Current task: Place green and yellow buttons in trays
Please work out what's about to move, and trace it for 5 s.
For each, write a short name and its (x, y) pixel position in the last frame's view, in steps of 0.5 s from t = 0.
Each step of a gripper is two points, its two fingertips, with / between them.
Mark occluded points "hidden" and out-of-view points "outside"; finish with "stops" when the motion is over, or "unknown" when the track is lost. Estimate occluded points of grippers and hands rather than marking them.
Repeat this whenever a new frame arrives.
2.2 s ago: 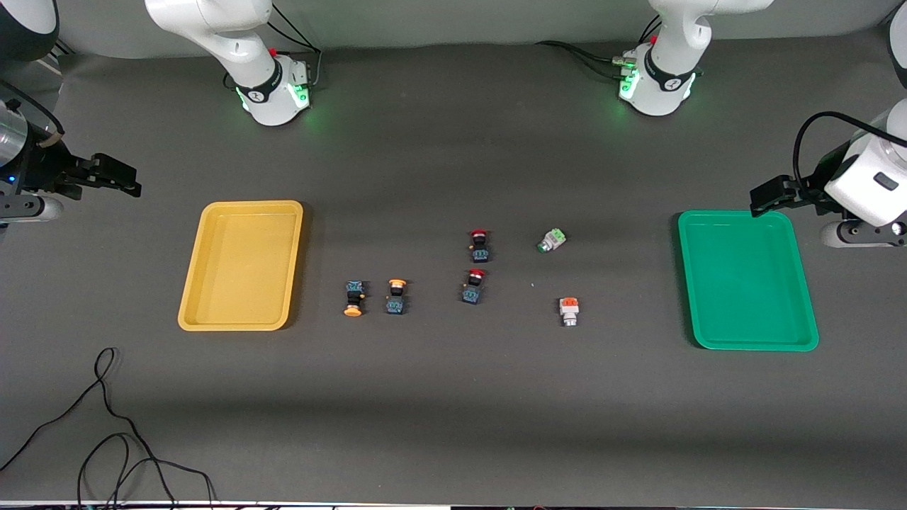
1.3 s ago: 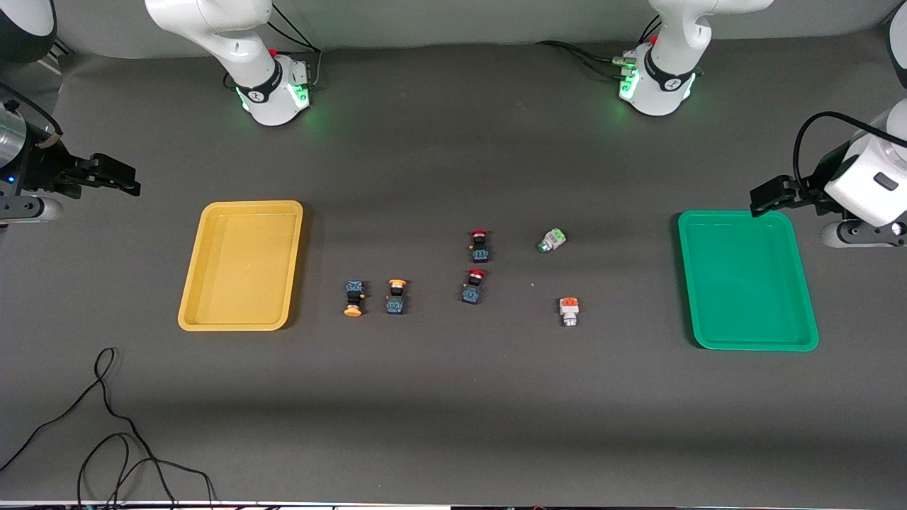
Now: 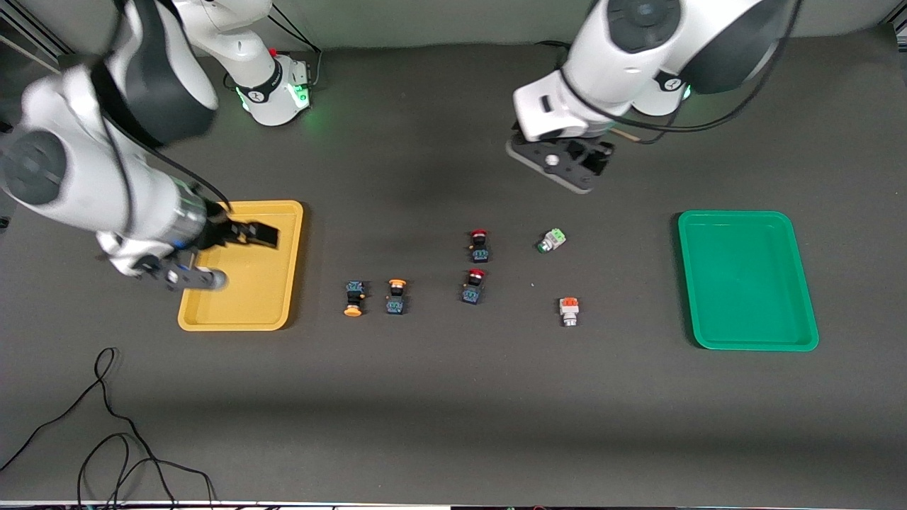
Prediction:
yellow-capped black button: (354, 297) (354, 297) (354, 297) (354, 297) (354, 297) (344, 294) (311, 286) (247, 277) (262, 274) stops
green and white button: (551, 241) (551, 241) (551, 241) (551, 241) (551, 241) hidden hidden (562, 231) (644, 217) (760, 232) (747, 256)
robot's left gripper: (526, 146)/(572, 171) (516, 176)/(554, 200) (527, 200)/(562, 222) (526, 214)/(558, 235) (532, 226)/(561, 246) (532, 231)/(560, 251) (537, 238)/(550, 248) (544, 229)/(559, 239) (650, 216)/(671, 223) (770, 232)/(792, 234) (738, 260)/(756, 260)
robot's right gripper: (231, 243)/(278, 245) (293, 287)/(334, 290) (329, 307)/(364, 310) (333, 312)/(367, 315) (343, 302)/(378, 304) (348, 302)/(371, 304) (307, 290)/(321, 292) (242, 283)/(256, 282) (258, 281)/(270, 280) (254, 282)/(279, 279) (238, 277)/(277, 273)

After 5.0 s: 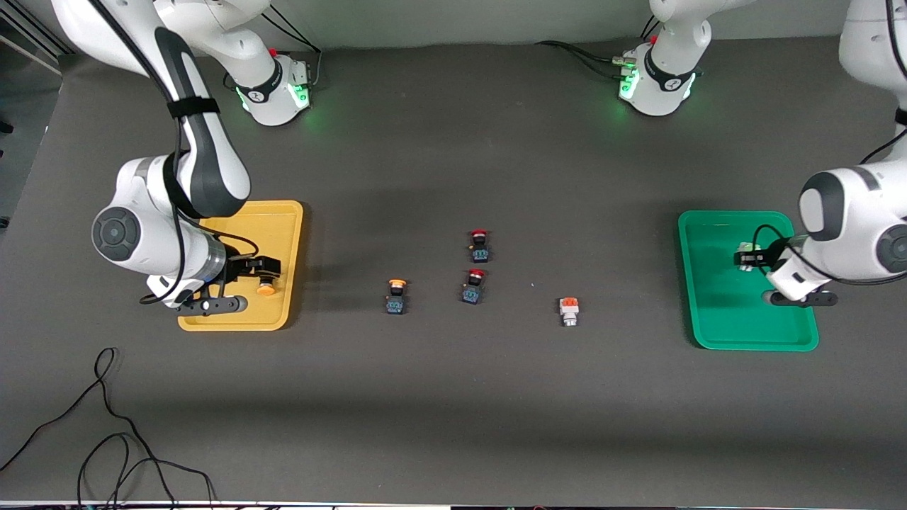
yellow-capped black button: (395, 296) (395, 296) (395, 296) (395, 296) (395, 296) (360, 283) (316, 268) (212, 252) (200, 264) (212, 275) (224, 280)
green and white button: (745, 256) (725, 265) hidden hidden hidden hidden (720, 269) stops
robot's left gripper: (737, 260)/(754, 260) (716, 270)/(732, 269) (715, 274)/(739, 271) (731, 280)/(772, 275) (676, 281)/(723, 279) (572, 271)/(617, 264) (549, 298)/(588, 292) (545, 302)/(583, 299) (557, 308)/(583, 308) (568, 314)/(585, 313) (625, 277)/(645, 277)
robot's right gripper: (238, 277)/(277, 273) (312, 285)/(352, 285) (363, 304)/(401, 305) (375, 308)/(411, 308) (380, 302)/(413, 301) (389, 302)/(406, 302) (332, 279)/(351, 281) (209, 254)/(228, 253) (193, 271)/(211, 268) (204, 280)/(222, 278) (223, 288)/(239, 284)

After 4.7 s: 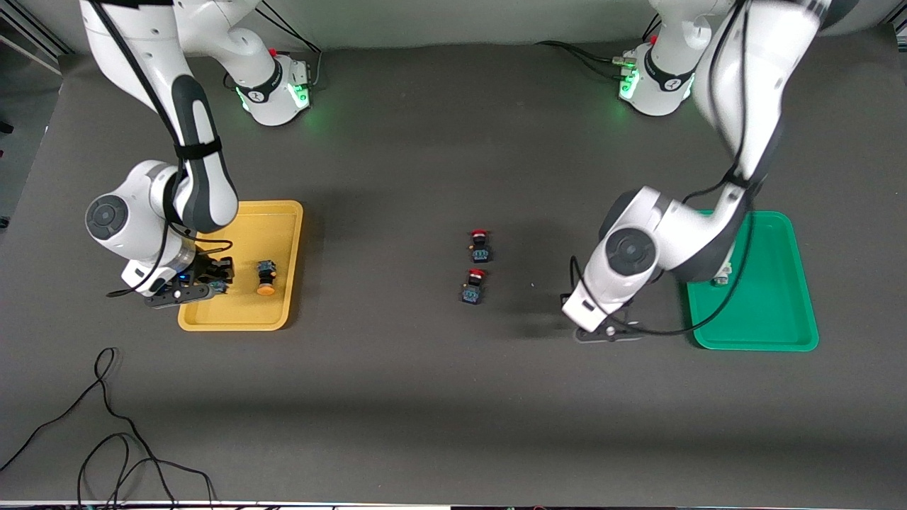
robot's left gripper: (581, 309)/(599, 307) (675, 274)/(697, 274) (785, 276)/(805, 279) (765, 280)/(784, 282) (768, 284)/(809, 288) (798, 268)/(850, 275) (796, 222)/(859, 227) (779, 207)/(846, 214) (761, 208)/(826, 215) (773, 202)/(839, 208) (777, 209)/(841, 215)
robot's right gripper: (213, 284)/(230, 280) (225, 289)/(240, 286) (219, 294)/(249, 286) (186, 290)/(221, 279) (146, 272)/(181, 260) (82, 225)/(131, 213) (44, 210)/(99, 204) (52, 210)/(107, 208) (57, 214)/(112, 211) (46, 218)/(100, 214) (64, 204)/(120, 202)

